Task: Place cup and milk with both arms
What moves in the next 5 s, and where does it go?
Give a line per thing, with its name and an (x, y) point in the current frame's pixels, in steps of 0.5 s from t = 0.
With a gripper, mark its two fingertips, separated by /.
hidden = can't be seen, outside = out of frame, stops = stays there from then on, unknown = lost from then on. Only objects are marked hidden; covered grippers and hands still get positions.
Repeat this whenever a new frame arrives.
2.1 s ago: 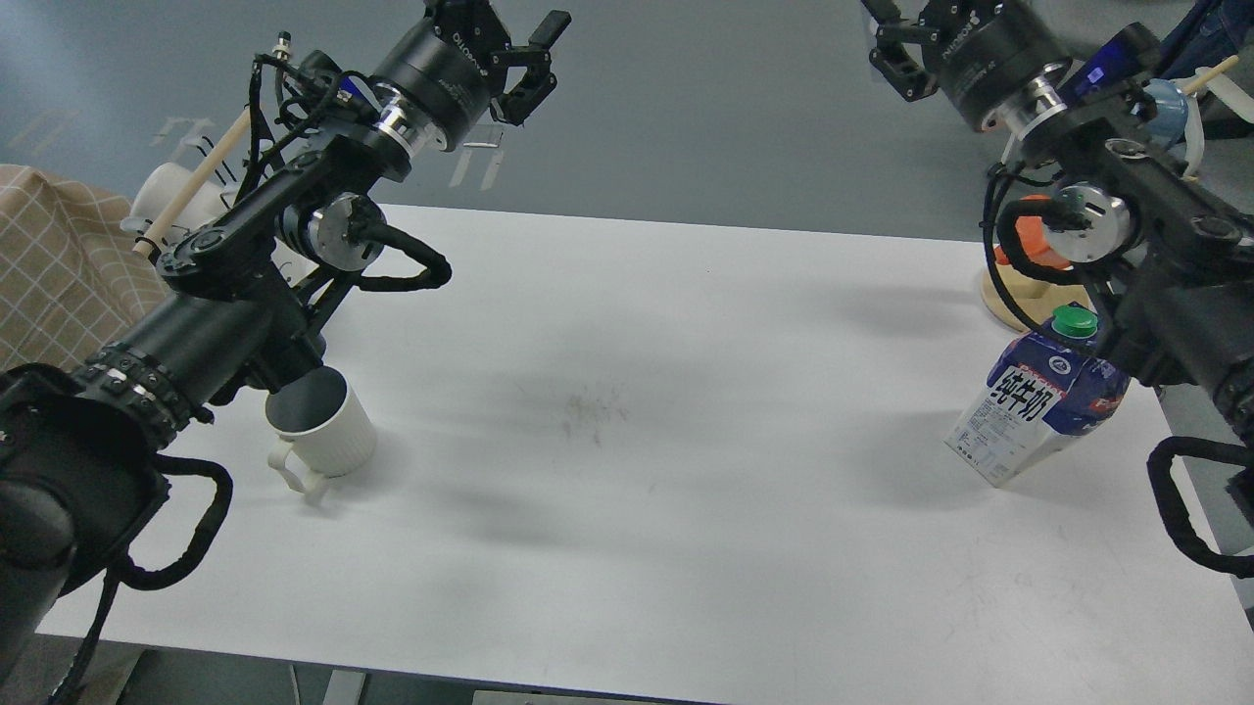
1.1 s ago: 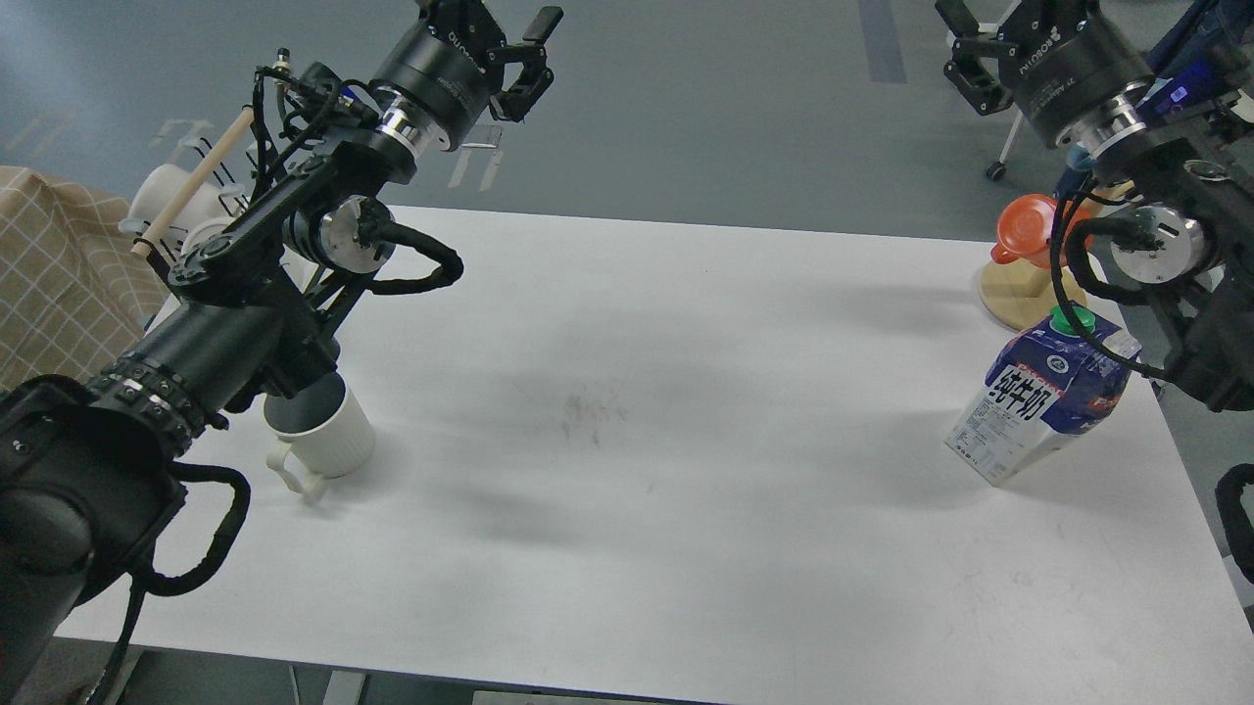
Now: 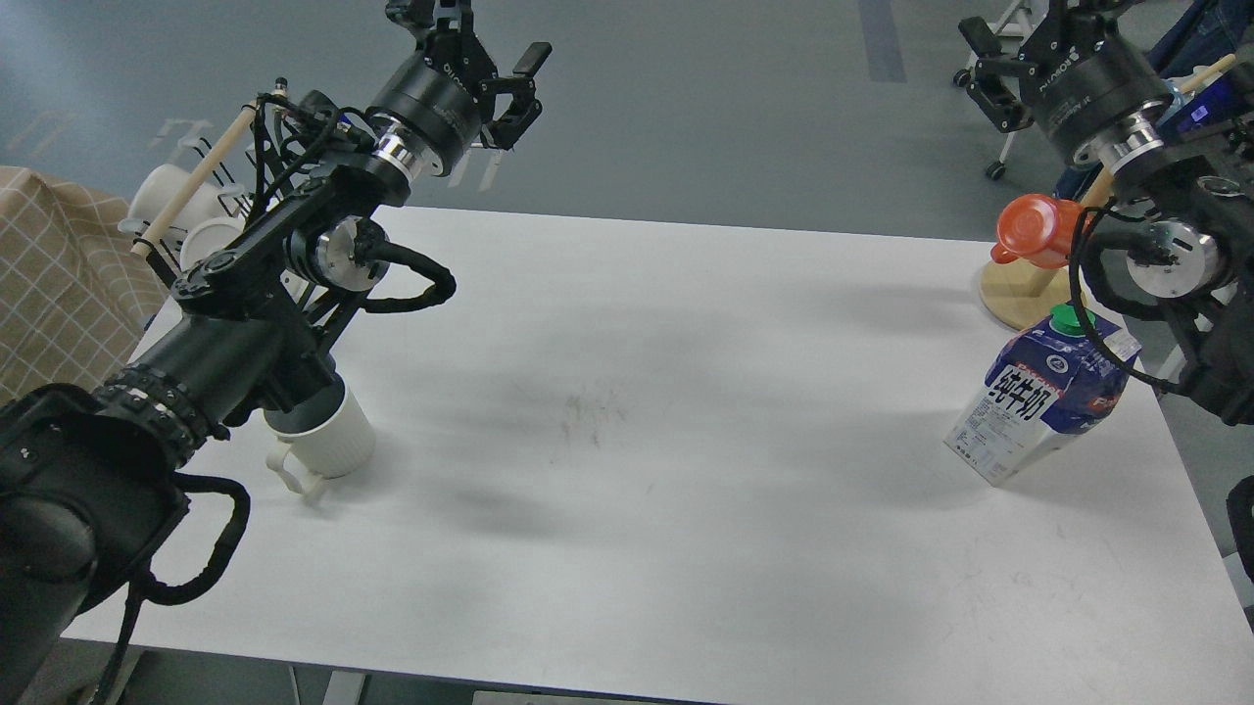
robot's left gripper: outside/(540, 46) outside/(539, 54) outside/(540, 52) outside/(560, 63) (538, 179)/(504, 209) (376, 260)/(322, 236) (316, 361)/(256, 335) (309, 397)/(249, 381) (311, 390)/(250, 379) (318, 420)/(285, 414) (310, 419)/(310, 419)
robot's right gripper: outside/(978, 23) outside/(978, 39) outside/(973, 44) outside/(1036, 1) outside/(1024, 6) outside/(1006, 15) outside/(998, 29) outside/(999, 28) outside/(1004, 35) outside/(1002, 38) outside/(1001, 52)

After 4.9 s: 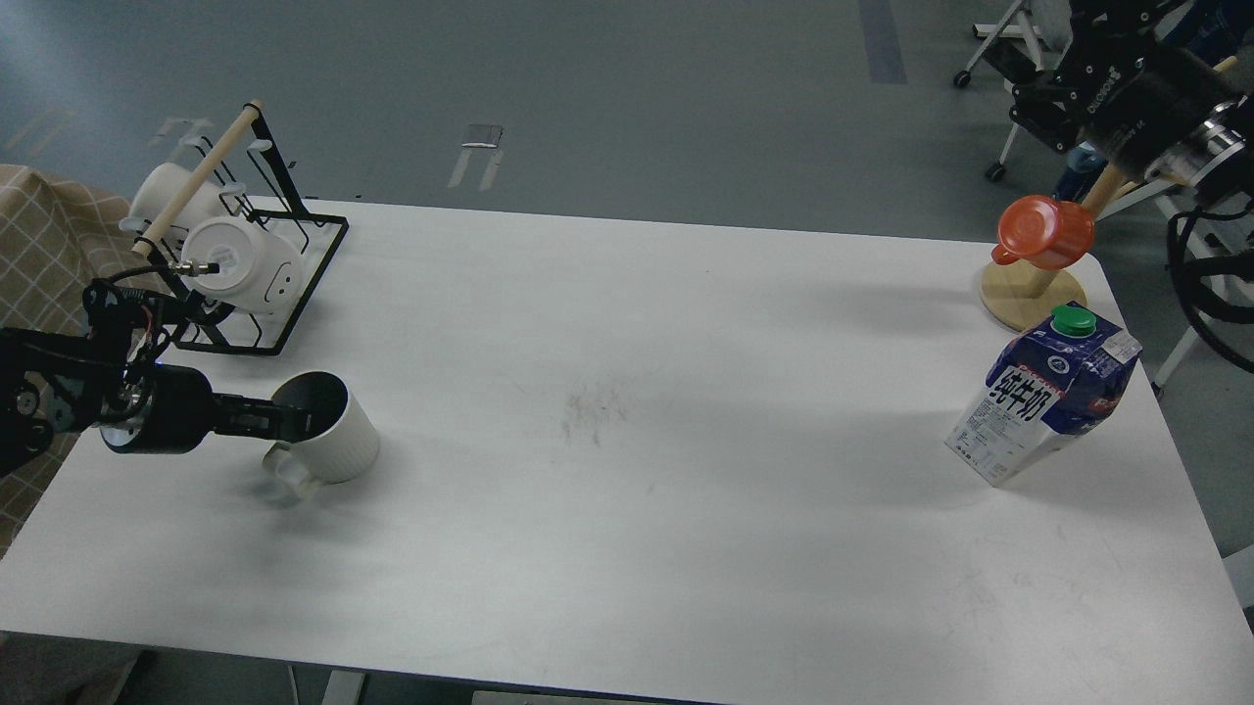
white mug with dark interior: (323, 431) (333, 398) (491, 327) (557, 387) (616, 443) (587, 436) (567, 433) stops
robot's left gripper: (311, 420)/(311, 420) (303, 392)/(303, 392) (453, 303)/(453, 303) (608, 359)/(608, 359) (622, 414)/(622, 414) (581, 396)/(581, 396) (570, 403)/(570, 403) (567, 427)/(555, 380) (581, 418)/(561, 355) (599, 352)/(575, 282) (691, 71)/(629, 52)
robot's right gripper: outside/(1002, 51) outside/(997, 56) outside/(998, 23) outside outside outside outside outside outside outside outside

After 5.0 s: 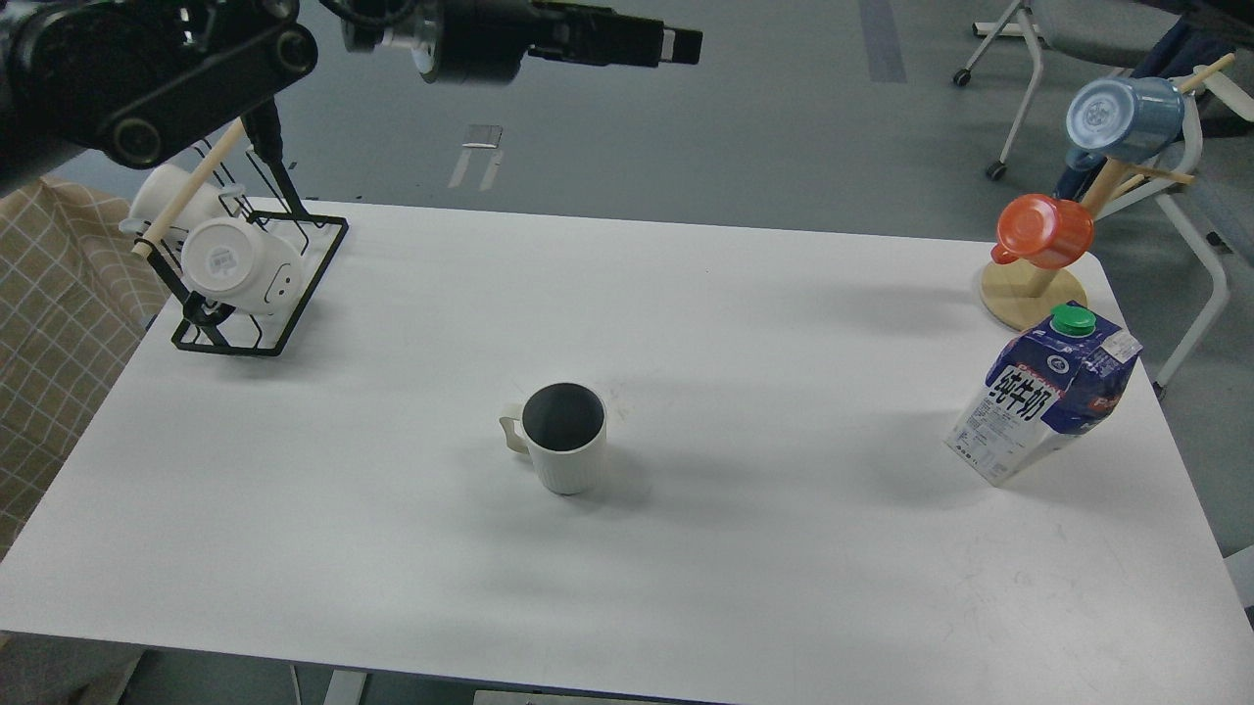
blue and white milk carton: (1040, 396) (1040, 396) (1040, 396) (1040, 396) (1040, 396) (1039, 394) (1037, 392) (1038, 390) (1018, 309) (838, 267) (747, 311)
robot's left gripper: (693, 59)/(630, 45) outside outside/(578, 7) outside/(590, 10) outside/(587, 5) outside/(581, 13) outside/(579, 16) outside/(578, 17) outside/(579, 21) outside/(579, 22) outside/(579, 32)
robot's right gripper: outside outside outside (1151, 436)/(1223, 382) (1057, 445)/(1120, 400) (1022, 432)/(1084, 393) (1017, 411)/(1073, 376) (1041, 397)/(1041, 397) (1028, 308)/(1028, 308) (839, 272)/(839, 272) (722, 319)/(722, 319)

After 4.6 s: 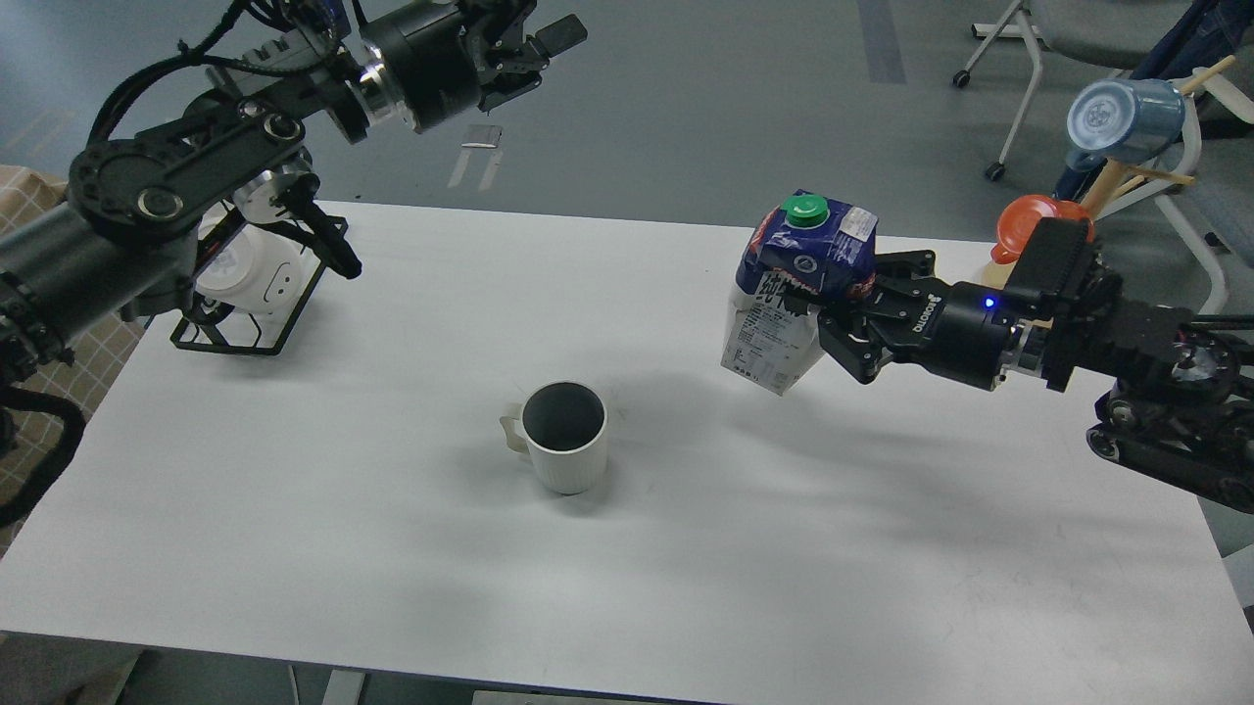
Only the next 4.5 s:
blue and white milk carton: (796, 292) (733, 317) (670, 342) (638, 352) (628, 356) (635, 364) stops
robot's left gripper: outside/(579, 23) outside/(579, 32) outside/(579, 32) outside/(576, 32) outside/(575, 31) outside/(573, 33) outside/(570, 35) outside/(566, 39) outside/(563, 38) outside
robot's right gripper: (803, 296)/(803, 296) (707, 333)/(707, 333) (667, 343)/(667, 343) (641, 353)/(641, 353) (632, 369)/(645, 346) (638, 381)/(662, 338) (667, 384)/(694, 338) (687, 404)/(714, 358) (831, 303)/(866, 270) outside

